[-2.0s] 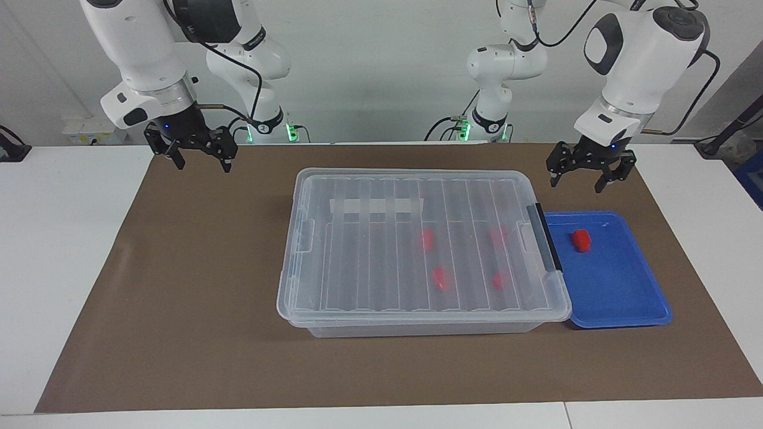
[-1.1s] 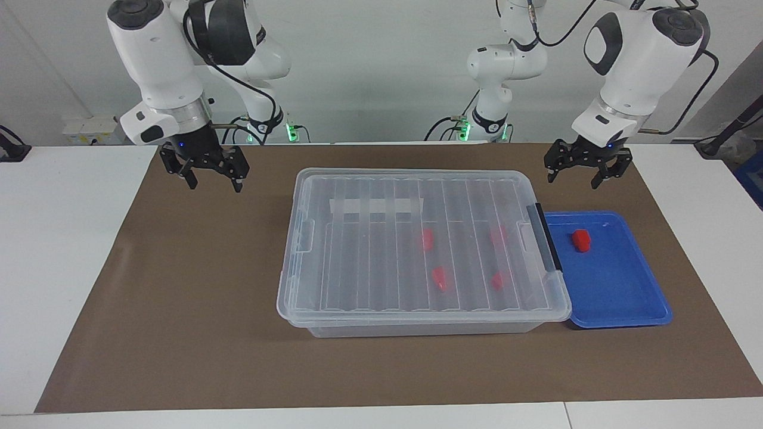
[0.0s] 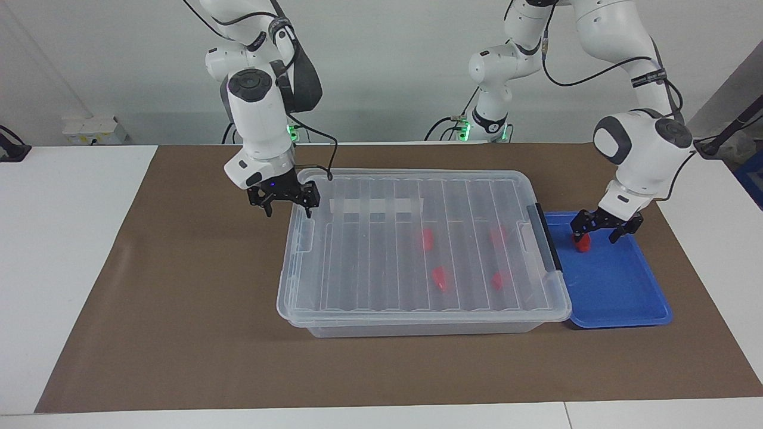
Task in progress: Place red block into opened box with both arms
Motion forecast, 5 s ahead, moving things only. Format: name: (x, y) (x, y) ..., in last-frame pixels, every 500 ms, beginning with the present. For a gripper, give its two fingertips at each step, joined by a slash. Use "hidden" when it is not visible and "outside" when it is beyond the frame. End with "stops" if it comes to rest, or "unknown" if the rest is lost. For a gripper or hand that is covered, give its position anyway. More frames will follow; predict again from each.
clear plastic lid: (420, 242) (416, 242) (387, 242) (357, 241) (328, 239) (312, 238) stops
red block: (581, 240) (581, 240) (584, 239) (588, 224) (561, 208) (497, 232) (481, 242) (470, 259) stops
robot's left gripper: (580, 239)/(613, 239) (566, 237)/(597, 238) (572, 239)/(588, 239) (598, 216)/(610, 216) (547, 204)/(556, 199) (484, 231)/(494, 227) (473, 241)/(484, 237) (461, 260)/(472, 257) (464, 262)/(475, 259) (465, 263)/(477, 260) (462, 264)/(490, 257)
robot's right gripper: (271, 214)/(308, 216) (260, 218)/(297, 217) (232, 226)/(268, 220) (206, 228)/(243, 219) (176, 229)/(214, 218) (163, 229)/(201, 217) (159, 225)/(199, 214) (183, 199)/(225, 197) (193, 174)/(237, 175) (188, 170)/(232, 172) (182, 166)/(224, 169)

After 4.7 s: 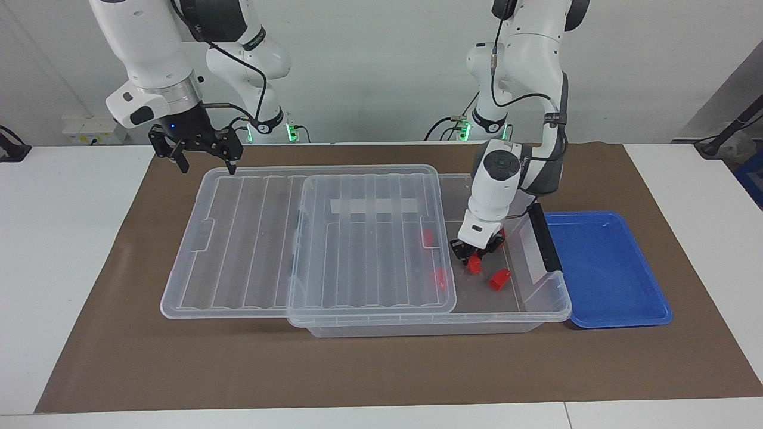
clear plastic lid: (312, 238) (312, 238) (312, 238) (312, 238) (312, 238) (312, 238) (312, 238) (319, 238) (353, 240) (388, 241) (410, 241)
robot's left gripper: (463, 263)/(480, 259) (467, 264)/(497, 257) (479, 254)/(510, 244) (529, 215)/(563, 205) (600, 179)/(639, 177) (587, 179)/(626, 178) (587, 166)/(627, 165) (580, 169)/(619, 169) (580, 169)/(620, 169) (557, 172)/(599, 174) (559, 172)/(601, 174)
robot's right gripper: (188, 167)/(232, 169) (178, 166)/(220, 169) (179, 165)/(221, 169) (181, 170)/(220, 173) (186, 193)/(199, 194) (178, 209)/(178, 209) (171, 224)/(172, 224) (187, 228)/(187, 228) (228, 227)/(228, 227) (265, 223)/(266, 223) (285, 218)/(285, 218)

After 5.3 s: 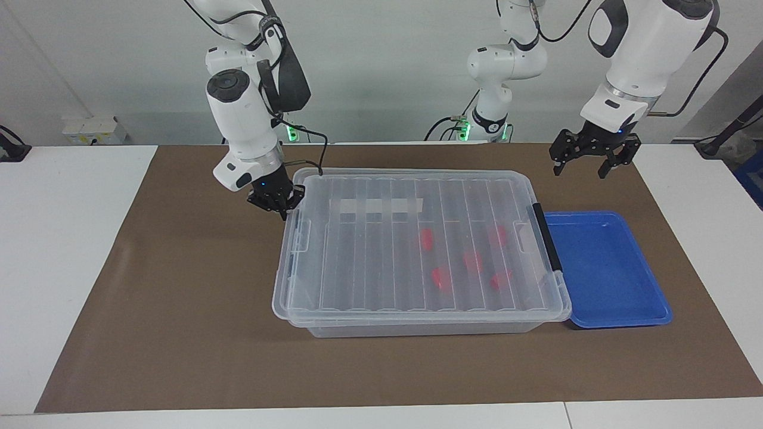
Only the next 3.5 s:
robot's right gripper: (286, 218)/(287, 218) (282, 219)/(283, 219) (290, 219)/(290, 219) (286, 219)/(286, 219) (242, 207)/(252, 207) (194, 172)/(236, 175) (192, 160)/(235, 164) (195, 158)/(238, 161)

